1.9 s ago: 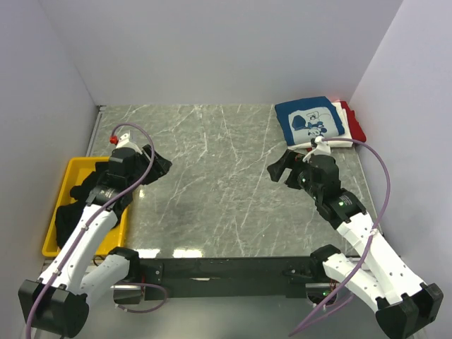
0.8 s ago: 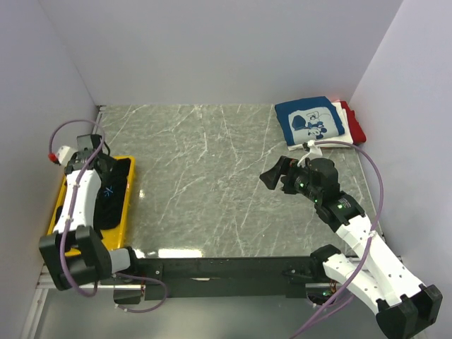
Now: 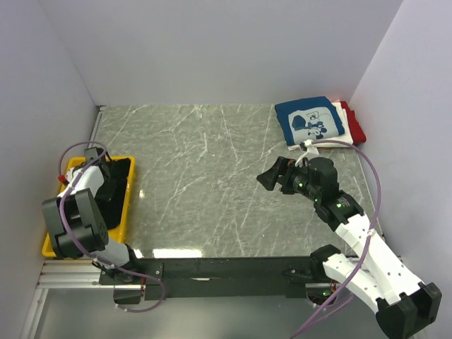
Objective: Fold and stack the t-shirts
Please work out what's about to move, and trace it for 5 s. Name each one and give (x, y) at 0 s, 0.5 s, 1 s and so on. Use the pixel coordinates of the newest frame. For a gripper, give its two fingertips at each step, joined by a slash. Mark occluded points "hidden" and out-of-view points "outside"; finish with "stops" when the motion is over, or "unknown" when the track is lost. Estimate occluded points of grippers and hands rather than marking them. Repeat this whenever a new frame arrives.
black t-shirt: (94, 198) (95, 176) (96, 154) (105, 139) (150, 156) (195, 173) (218, 182) (218, 182) (219, 182) (218, 176) (206, 158)
robot's left gripper: (109, 198)/(109, 198) (84, 161)/(84, 161) (70, 115)/(70, 115) (72, 78)/(72, 78) (150, 62)/(150, 62) (179, 126)/(190, 121) (179, 182)/(187, 176) (196, 207)/(205, 202) (207, 208)/(215, 206) (194, 184)/(194, 184) (157, 139)/(157, 139)
robot's right gripper: (258, 176)/(276, 178) (257, 177)/(274, 179) (256, 177)/(274, 179) (256, 177)/(274, 178) (257, 176)/(275, 178) (260, 173)/(279, 175) (248, 176)/(261, 178) (230, 174)/(244, 174) (238, 176)/(241, 176) (255, 152)/(255, 152) (287, 129)/(287, 129)

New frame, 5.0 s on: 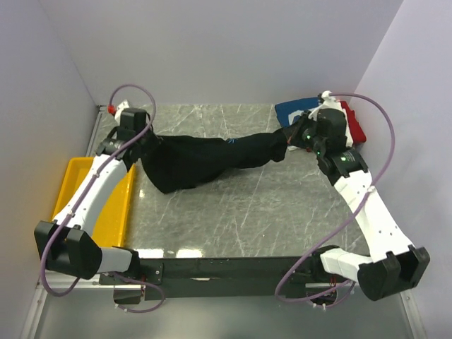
black t-shirt: (206, 158) (217, 161) (219, 163) (219, 163) (219, 161) (218, 160) (216, 170) (215, 171) (215, 171) (215, 171) (214, 164)
robot's left gripper: (158, 141)/(158, 141) (161, 143)/(171, 137) (156, 186)/(164, 179) (168, 192)/(177, 183) (169, 173)/(169, 173) (157, 168)/(159, 167) (160, 199)/(168, 192) (153, 213)/(162, 203) (156, 207)/(165, 198) (162, 199)/(162, 199) (143, 149)/(143, 149)
robot's right gripper: (286, 130)/(286, 130) (293, 135)/(293, 135) (293, 140)/(293, 140) (290, 144)/(290, 144) (291, 141)/(291, 141) (297, 140)/(297, 140) (294, 157)/(294, 157) (291, 158)/(291, 158) (291, 158)/(291, 158) (290, 158)/(290, 158) (294, 147)/(294, 147)

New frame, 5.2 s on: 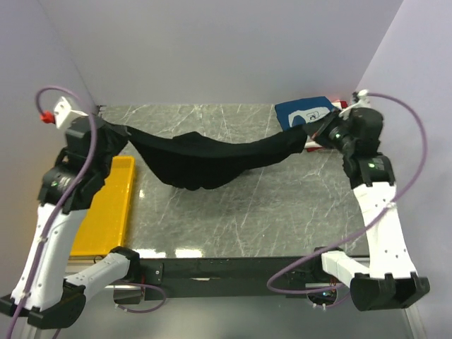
black t-shirt: (213, 156) (227, 153) (221, 159) (225, 108) (231, 91) (216, 138) (213, 154) (213, 157) (214, 161) stops
robot's left gripper: (123, 126)/(123, 126) (74, 103)/(74, 103) (112, 67)/(112, 67) (111, 25)/(111, 25) (110, 79)/(110, 79) (136, 180)/(136, 180) (128, 195)/(128, 195) (124, 199)/(124, 199) (123, 198)/(123, 198) (125, 194)/(125, 194) (126, 193)/(126, 193)
robot's right gripper: (306, 125)/(306, 125) (356, 95)/(356, 95) (325, 72)/(325, 72) (309, 18)/(309, 18) (313, 76)/(313, 76) (287, 175)/(287, 175) (285, 190)/(285, 190) (290, 197)/(290, 197) (288, 204)/(294, 210) (294, 179)/(301, 186) (290, 182)/(290, 182)

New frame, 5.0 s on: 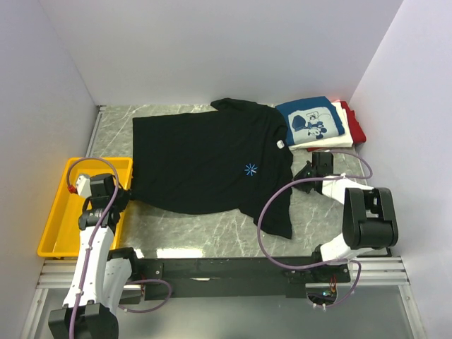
black t-shirt: (214, 163) (217, 165) (218, 167) (218, 167) (218, 167) (218, 166) (218, 164) (217, 155) (216, 150) stops
robot's left gripper: (126, 193)/(126, 193) (125, 192)/(125, 192) (125, 192)/(125, 192) (125, 192)/(125, 192) (126, 194)/(126, 194) (126, 197)/(126, 197) (130, 195)/(130, 195) (136, 179)/(136, 179) (134, 169)/(134, 169) stops
robot's right gripper: (291, 182)/(291, 182) (301, 188)/(303, 190) (291, 203)/(298, 209) (286, 219)/(293, 225) (282, 230)/(282, 230) (288, 212)/(288, 212) (286, 203)/(286, 203) (275, 161)/(275, 161) (270, 141)/(270, 141) (274, 139)/(274, 139) (274, 138)/(274, 138)

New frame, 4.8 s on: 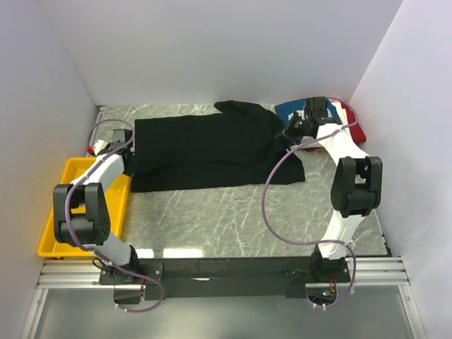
robot's left gripper: (133, 169)/(133, 169) (130, 170)/(136, 159) (136, 166)/(145, 150) (154, 175)/(164, 160) (155, 179)/(164, 165) (154, 182)/(164, 168) stops
robot's right gripper: (276, 138)/(276, 138) (270, 136)/(274, 139) (269, 143)/(275, 147) (260, 159)/(267, 163) (259, 165)/(267, 170) (258, 167)/(265, 171) (259, 167)/(264, 171) (259, 168)/(260, 168) (245, 147)/(245, 147) (233, 143)/(240, 145) (242, 142)/(251, 145)

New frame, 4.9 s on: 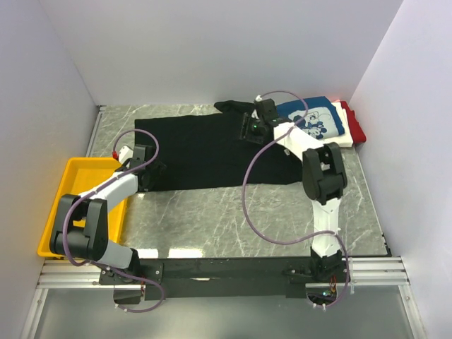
black t-shirt: (216, 148) (216, 148) (216, 148) (216, 148) (216, 150) (222, 165) (226, 179) (226, 186) stops
robot's left gripper: (151, 182)/(161, 169) (145, 188)/(155, 175) (135, 197)/(143, 183) (136, 194)/(143, 182) (140, 186)/(140, 186) (137, 189)/(137, 189) (137, 209)/(137, 209) (131, 188)/(140, 171) (154, 145)/(164, 134) (150, 139)/(159, 129) (151, 142)/(160, 133)
robot's right gripper: (238, 139)/(247, 141) (273, 165)/(282, 171) (291, 179)/(299, 187) (291, 177)/(298, 185) (296, 175)/(296, 175) (309, 183)/(309, 183) (313, 205)/(317, 211) (305, 178)/(315, 190) (290, 123)/(296, 129) (299, 129)/(304, 135) (306, 126)/(311, 133)

